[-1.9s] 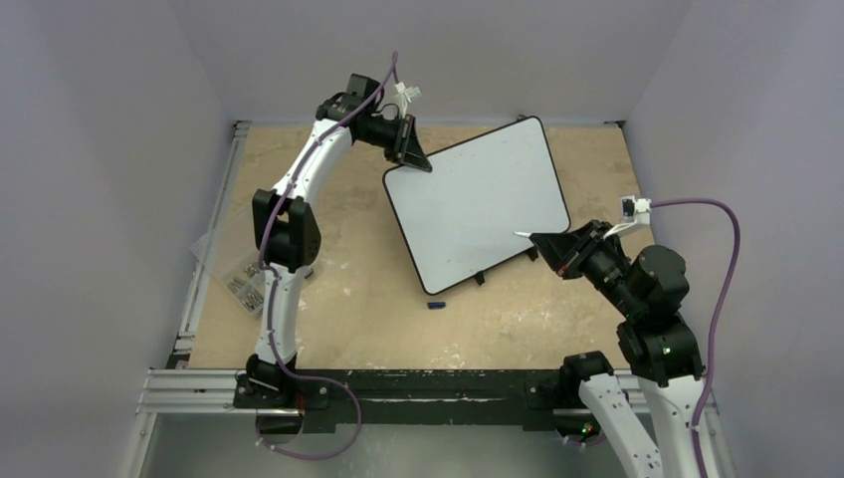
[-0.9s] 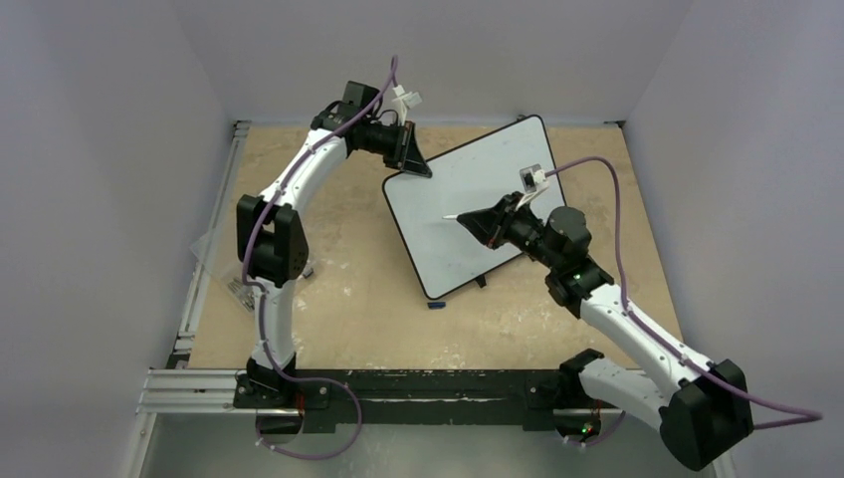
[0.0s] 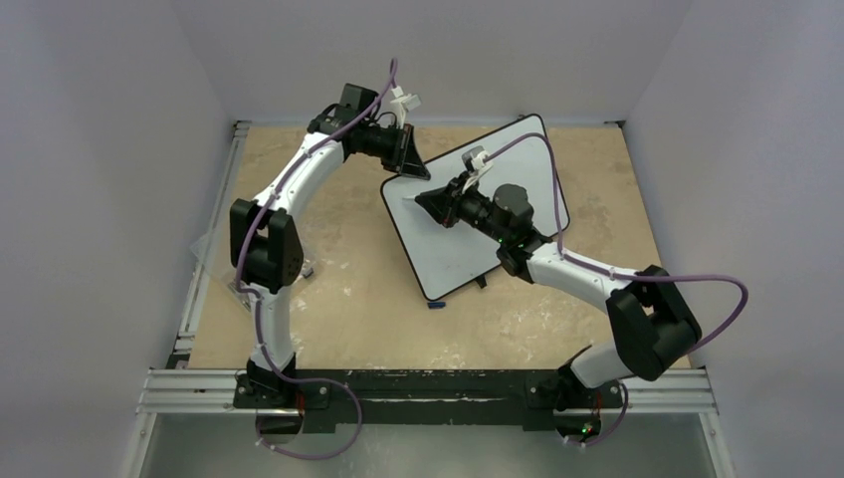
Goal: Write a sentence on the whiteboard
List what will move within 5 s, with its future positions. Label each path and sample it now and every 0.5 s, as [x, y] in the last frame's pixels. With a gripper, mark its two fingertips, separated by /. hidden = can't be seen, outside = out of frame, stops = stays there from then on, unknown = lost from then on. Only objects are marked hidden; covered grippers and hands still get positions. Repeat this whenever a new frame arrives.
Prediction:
white marker pen: [422, 201] [425, 197] [430, 210] [435, 221] [437, 213] [440, 202] [441, 200] [436, 205] [438, 209] [446, 214] [451, 213]
robot's right gripper: [417, 196]/[420, 194] [421, 192]/[423, 190] [426, 204]/[428, 202] [432, 218]/[435, 217] [431, 207]/[433, 205] [437, 195]/[440, 194] [438, 194]/[441, 193] [431, 201]/[434, 200] [432, 203]/[435, 202] [444, 209]/[447, 208] [447, 205]/[450, 204]

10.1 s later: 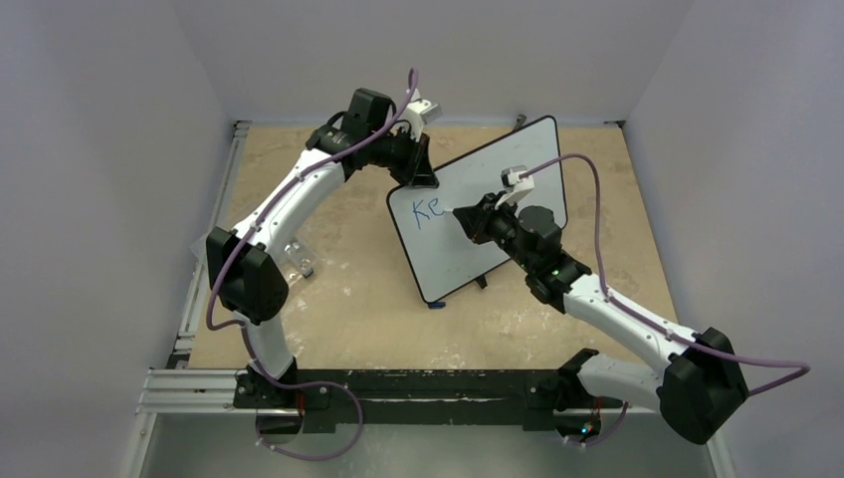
white marker pen: [459, 214] [462, 207] [462, 206] [463, 206] [467, 201] [462, 201] [457, 202] [457, 210] [463, 216] [471, 212] [473, 197]
robot's right gripper: [457, 209]/[460, 208] [461, 202]/[465, 201] [459, 201]/[462, 200] [460, 200]/[464, 200] [465, 196]/[468, 195] [460, 191]/[463, 190] [454, 195]/[457, 195] [454, 204]/[457, 204] [461, 212]/[464, 212] [469, 205]/[473, 204] [472, 188]/[476, 187]

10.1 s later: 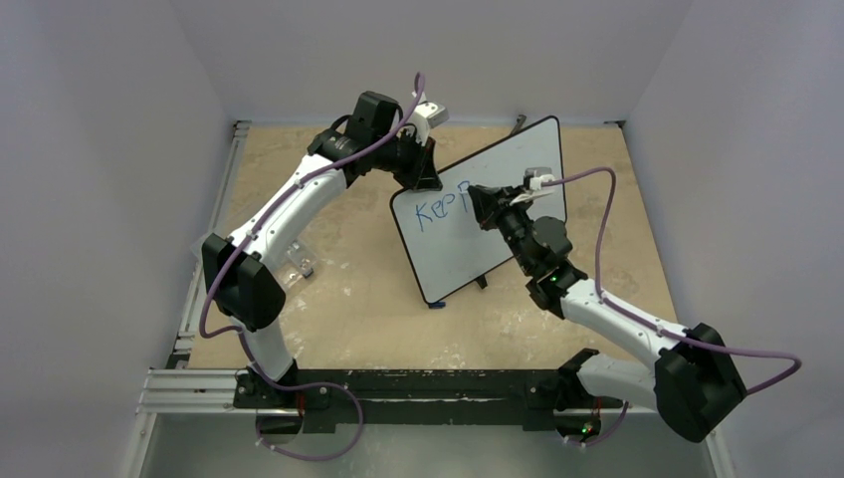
white marker pen: [473, 191] [482, 194] [495, 193] [513, 189] [505, 190] [495, 185] [494, 189] [493, 193] [494, 189] [495, 186] [496, 182]
robot's right gripper: [472, 186]/[475, 185] [480, 187]/[484, 186] [494, 188]/[498, 187] [511, 184]/[515, 183] [504, 185]/[507, 184] [493, 179]/[496, 178] [489, 175]/[493, 174] [490, 186]/[494, 185] [490, 187]/[493, 186] [491, 174]/[494, 173] [494, 178]/[498, 177]

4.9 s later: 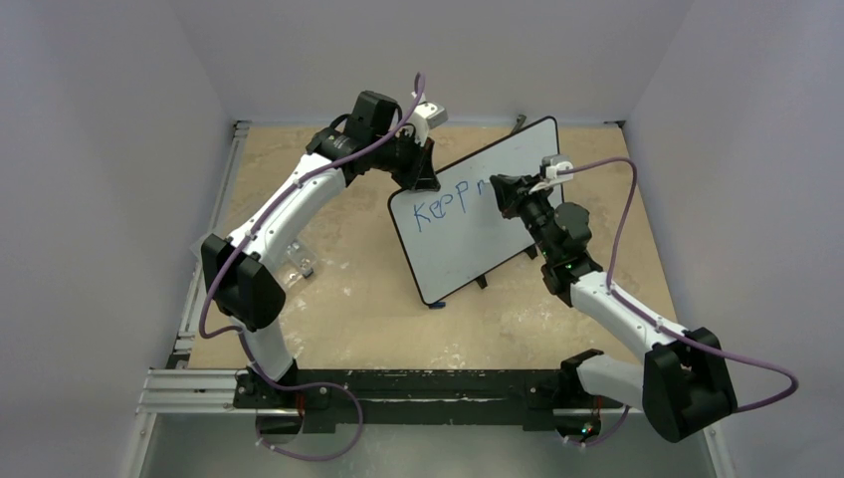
robot's right gripper: [494, 176]/[497, 175] [496, 184]/[499, 183] [494, 172]/[498, 171] [497, 170]/[501, 170] [499, 176]/[503, 175] [501, 187]/[504, 186] [505, 181]/[509, 181] [510, 171]/[513, 171] [507, 168]/[510, 167] [503, 168]/[506, 168] [503, 177]/[506, 176]

